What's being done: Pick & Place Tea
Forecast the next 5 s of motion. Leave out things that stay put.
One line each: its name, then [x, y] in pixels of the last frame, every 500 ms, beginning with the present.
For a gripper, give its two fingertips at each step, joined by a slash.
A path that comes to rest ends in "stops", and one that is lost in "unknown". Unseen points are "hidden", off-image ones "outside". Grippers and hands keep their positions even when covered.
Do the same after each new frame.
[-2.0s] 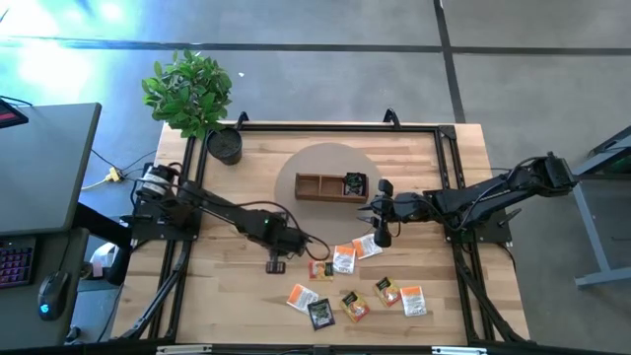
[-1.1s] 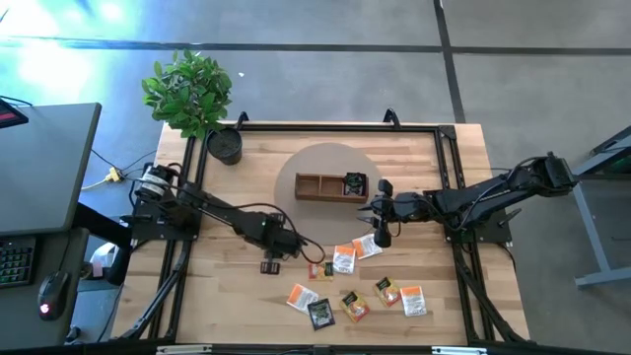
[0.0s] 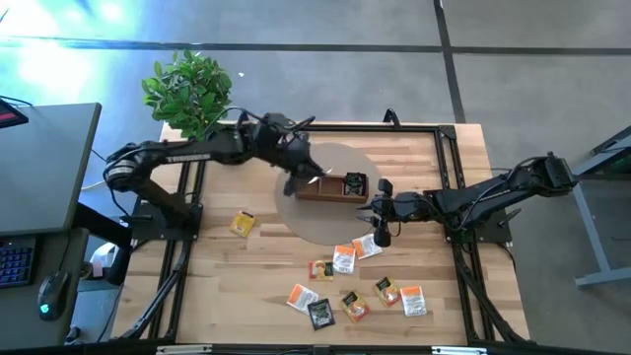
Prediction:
white and orange tea packet: [314, 177] [328, 176] [332, 175] [332, 176] stops
robot's left gripper: [327, 175]/[327, 175] [336, 171]/[336, 171] [336, 172]/[336, 172] [339, 178]/[339, 178] [335, 174]/[335, 175] [333, 165]/[338, 169] [342, 171]/[346, 175] [322, 191]/[323, 193] [294, 187]/[295, 189] [287, 191]/[288, 193] [287, 191]/[288, 194]
robot's right gripper: [356, 217]/[356, 210] [356, 217]/[356, 210] [356, 217]/[356, 210] [356, 217]/[356, 210] [356, 217]/[356, 210] [356, 220]/[356, 212] [355, 220]/[356, 212] [358, 225]/[359, 218] [357, 236]/[359, 229] [376, 236]/[380, 231] [373, 238]/[377, 233]

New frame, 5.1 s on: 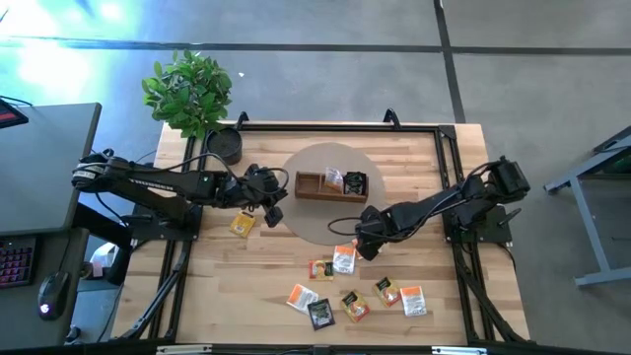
white and orange tea packet: [367, 246] [367, 246] hidden hidden [332, 179] [334, 180] [333, 179] stops
robot's right gripper: [373, 238]/[377, 232] [373, 239]/[376, 235] [375, 236]/[375, 236] [342, 195]/[342, 195] [337, 183]/[337, 182] [339, 180]/[339, 180] [335, 178]/[335, 178] [335, 179]/[334, 173] [340, 182]/[339, 174] [333, 191]/[333, 191] [329, 182]/[329, 182]

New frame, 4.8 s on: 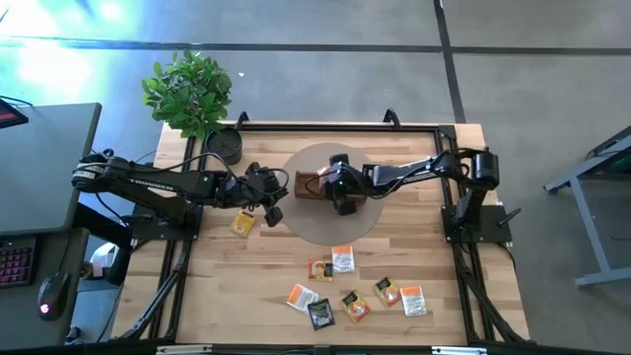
white and orange tea packet: [343, 258] [343, 258] [343, 258] [343, 258] [343, 258] [342, 257] [342, 251] [343, 246] stops
robot's left gripper: [288, 190]/[289, 192] [288, 190]/[289, 192] [289, 195]/[290, 198] [294, 198]/[296, 205] [294, 205]/[296, 211] [294, 207]/[296, 213] [295, 207]/[296, 213] [313, 225]/[313, 233] [324, 237]/[326, 246] [330, 239]/[335, 245] [339, 250]/[344, 256]
robot's right gripper: [327, 185]/[327, 185] [328, 186]/[328, 186] [337, 219]/[336, 217] [347, 261]/[345, 251] [350, 275]/[346, 264] [351, 270]/[350, 266] [351, 258]/[351, 258] [354, 255]/[352, 251] [357, 251]/[354, 243] [351, 248]/[348, 243] [351, 248]/[348, 243]

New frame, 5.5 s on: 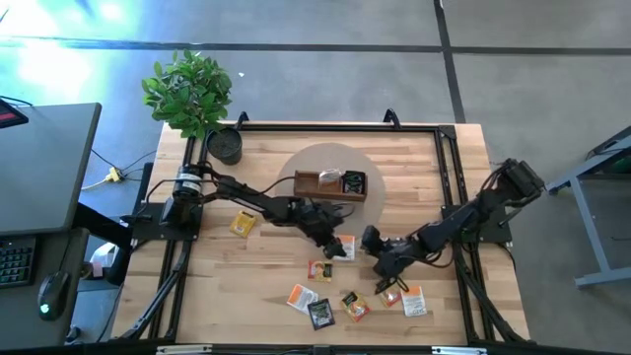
white and orange tea packet: [343, 248] [343, 248] [344, 248] [345, 248] [346, 245] [346, 228] [342, 186] [338, 182] [342, 180] [350, 181] [356, 182]
robot's left gripper: [343, 250]/[347, 256] [333, 248]/[339, 254] [332, 248]/[339, 254] [336, 247]/[342, 253] [337, 242]/[342, 248] [338, 219]/[340, 225] [334, 210]/[333, 217] [329, 211]/[328, 220] [315, 201]/[319, 210] [318, 198]/[323, 207] [332, 194]/[338, 201]
robot's right gripper: [365, 253]/[361, 249] [361, 255]/[357, 251] [358, 253]/[353, 249] [350, 249]/[346, 245] [351, 245]/[350, 244] [351, 233]/[350, 232] [341, 193]/[341, 193] [340, 184]/[340, 184] [341, 186]/[341, 186] [354, 183]/[354, 182] [362, 184]/[362, 183]

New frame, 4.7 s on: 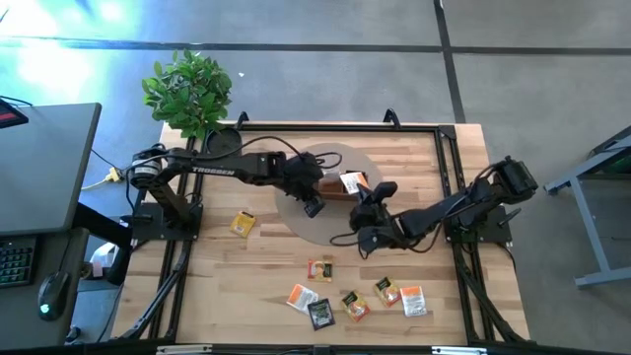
white and orange tea packet: [354, 182] [358, 181] [362, 180] [365, 178] [366, 178] [360, 175] [343, 175] [332, 178] stops
robot's left gripper: [319, 195]/[325, 204] [340, 195]/[345, 201] [354, 179]/[359, 185] [356, 176]/[361, 181] [358, 178]/[359, 179] [355, 172]/[355, 172] [338, 175]/[338, 175] [323, 182]/[323, 182] [323, 183]/[323, 183] [322, 172]/[322, 180] [320, 175]/[322, 185]
robot's right gripper: [358, 184]/[358, 184] [368, 179]/[368, 179] [369, 181]/[369, 181] [368, 181]/[368, 181] [366, 182]/[367, 181] [361, 193]/[363, 189] [358, 206]/[361, 199] [363, 206]/[365, 198] stops

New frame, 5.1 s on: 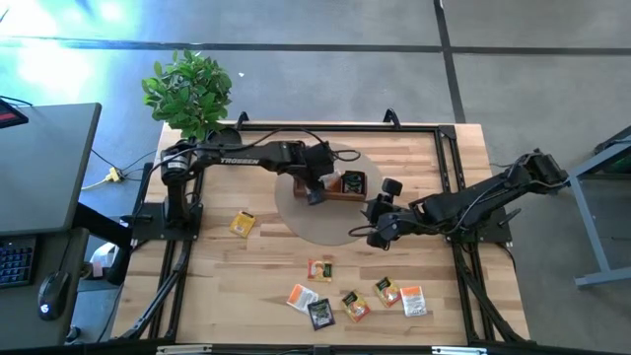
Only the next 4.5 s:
robot's left gripper: [320, 177]/[323, 187] [320, 179]/[323, 188] [320, 179]/[321, 179] [320, 178]/[320, 178] [318, 175]/[318, 175] [317, 182]/[317, 182] [318, 182]/[318, 182] [319, 179]/[319, 181] [314, 175]/[315, 180] [309, 171]/[310, 176]
robot's right gripper: [362, 211]/[364, 203] [362, 211]/[364, 203] [362, 211]/[364, 203] [362, 211]/[364, 203] [362, 211]/[364, 203] [362, 211]/[364, 203] [362, 211]/[364, 203] [362, 210]/[364, 202] [353, 199]/[356, 192] [336, 198]/[337, 191]

